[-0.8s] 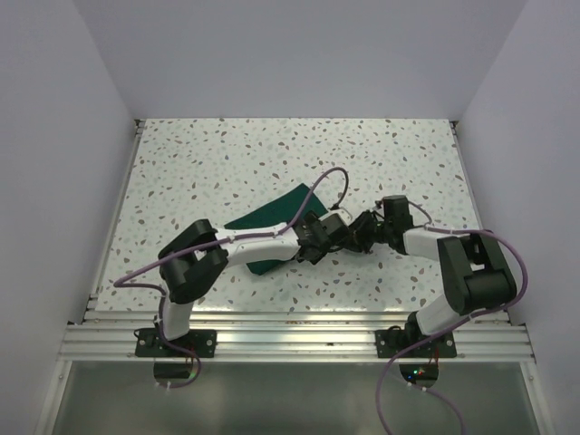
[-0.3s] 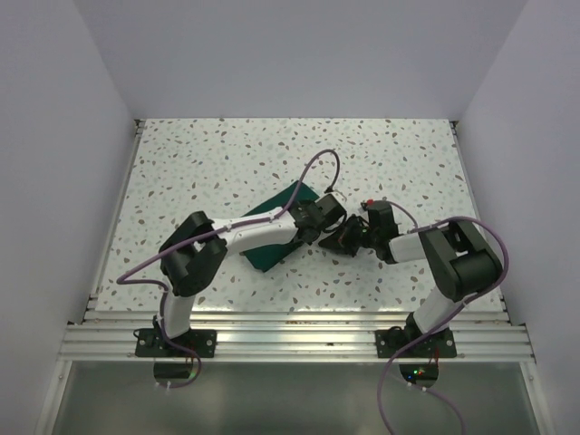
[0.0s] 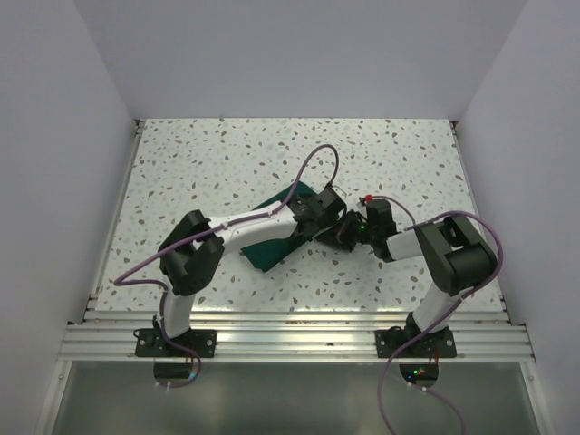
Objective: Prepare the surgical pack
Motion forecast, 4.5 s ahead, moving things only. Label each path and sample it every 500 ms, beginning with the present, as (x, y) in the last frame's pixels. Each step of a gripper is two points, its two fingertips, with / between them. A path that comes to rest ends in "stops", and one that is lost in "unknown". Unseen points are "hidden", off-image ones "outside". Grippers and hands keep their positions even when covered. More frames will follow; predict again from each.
folded green surgical cloth: (281, 226) (282, 228) (281, 234) (283, 236) (285, 238) (289, 239) (289, 239) (295, 234) (309, 225) (311, 223)
robot's left gripper: (300, 227)/(300, 227) (304, 227)/(304, 227) (306, 226)/(306, 226) (304, 235)/(313, 242) (309, 251)/(315, 255) (302, 255)/(311, 260) (272, 269)/(273, 269) (251, 265)/(251, 265) (264, 226)/(264, 226) (231, 226)/(260, 224)
robot's right gripper: (317, 237)/(317, 237) (311, 221)/(311, 221) (307, 215)/(307, 215) (335, 208)/(335, 208) (328, 196)/(328, 196) (329, 225)/(329, 225) (338, 222)/(338, 222) (319, 238)/(319, 238) (319, 236)/(319, 236) (329, 227)/(356, 231)

